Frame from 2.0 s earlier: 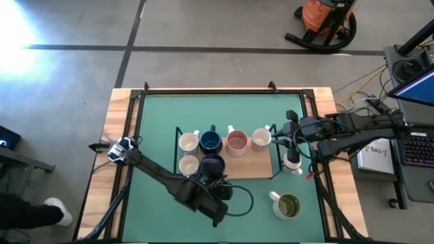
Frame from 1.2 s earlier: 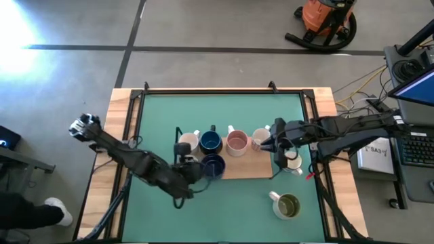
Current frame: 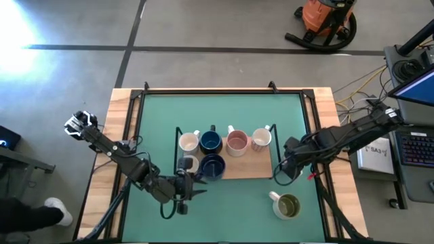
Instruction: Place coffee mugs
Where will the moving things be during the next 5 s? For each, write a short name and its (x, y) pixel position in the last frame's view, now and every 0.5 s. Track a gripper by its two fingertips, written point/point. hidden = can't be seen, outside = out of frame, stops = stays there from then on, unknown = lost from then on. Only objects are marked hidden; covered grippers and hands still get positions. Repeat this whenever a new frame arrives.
blue and white patterned mug: (292, 163) (292, 163) (292, 163) hidden hidden hidden hidden (291, 187) (276, 185) (261, 183) hidden
robot's right gripper: (290, 167)/(292, 165) (288, 170)/(291, 165) (287, 170)/(289, 166) (289, 169)/(291, 165) (291, 173)/(293, 169) (295, 173)/(295, 173) (299, 181)/(299, 181) (298, 199)/(298, 198) (287, 218)/(287, 218) (270, 197)/(269, 197) (262, 176)/(262, 176)

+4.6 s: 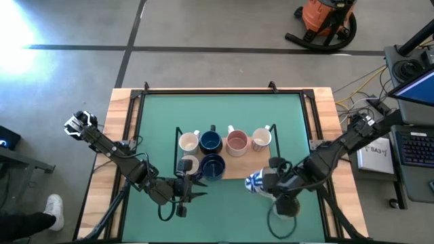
blue and white patterned mug: (258, 182) hidden hidden hidden hidden hidden hidden hidden hidden hidden (264, 164)
robot's right gripper: (267, 192)/(267, 192) (263, 176)/(263, 175) (265, 176)/(265, 176) (265, 176)/(265, 176) (263, 175)/(263, 175) (263, 175)/(263, 174) (262, 174)/(262, 173) (262, 175)/(263, 173) (262, 174)/(263, 172) (263, 173)/(263, 171) (259, 172)/(259, 170)

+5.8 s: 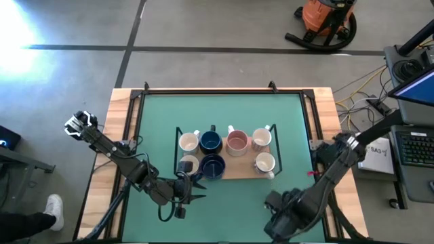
white mug with green interior: hidden (285, 206) (285, 206) (268, 202) (251, 198) (235, 196) (233, 196) (233, 194) (233, 191) (233, 191) (234, 188)
robot's left gripper: (207, 190)/(206, 195) (205, 196)/(204, 201) (202, 203)/(201, 208) stops
robot's right gripper: (277, 221)/(281, 215) (278, 219)/(283, 212) (277, 211)/(282, 205) (271, 217)/(271, 216) (250, 209)/(249, 208) (238, 205)/(238, 204) (237, 210)/(236, 205) (225, 202)/(227, 197) (224, 200)/(226, 196) (226, 200)/(226, 200) (229, 199)/(229, 199)

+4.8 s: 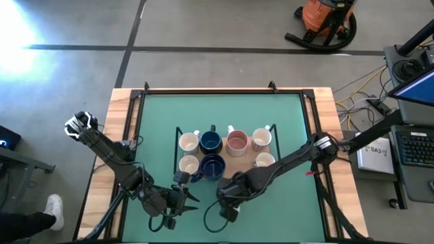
white mug with green interior: (233, 190) (236, 185) (237, 180) (238, 174) (238, 170) (238, 168) stops
robot's left gripper: (200, 202)/(199, 207) (200, 202)/(199, 207) (200, 202)/(199, 207) (200, 202)/(199, 207) (200, 202)/(199, 207) (200, 202)/(199, 207) (200, 202)/(198, 207) (200, 202)/(198, 207) (197, 196)/(196, 202) (182, 174)/(181, 179) (173, 165)/(172, 171)
robot's right gripper: (226, 201)/(227, 200) (231, 197)/(231, 196) (233, 190)/(233, 189) (235, 181)/(235, 181) (233, 175)/(234, 174) (233, 174)/(233, 174) (233, 175)/(234, 173) (235, 176)/(236, 171) (243, 161)/(244, 155) (257, 156)/(257, 151) (267, 148)/(266, 143)

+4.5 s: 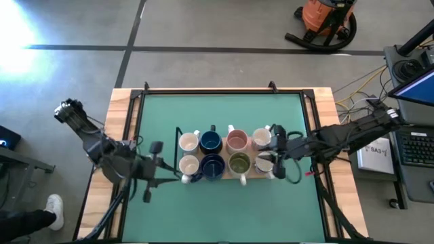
robot's left gripper: (182, 174)/(181, 179) (173, 165)/(172, 171) (173, 165)/(172, 170) (175, 167)/(174, 173) (183, 176)/(182, 181) (185, 173)/(185, 178) (169, 156)/(168, 162) (164, 152)/(162, 157) (159, 150)/(158, 154) (161, 153)/(160, 157) (162, 153)/(161, 157)
robot's right gripper: (257, 156)/(257, 151) (267, 148)/(266, 143) (274, 141)/(274, 137) (276, 143)/(276, 139) stops

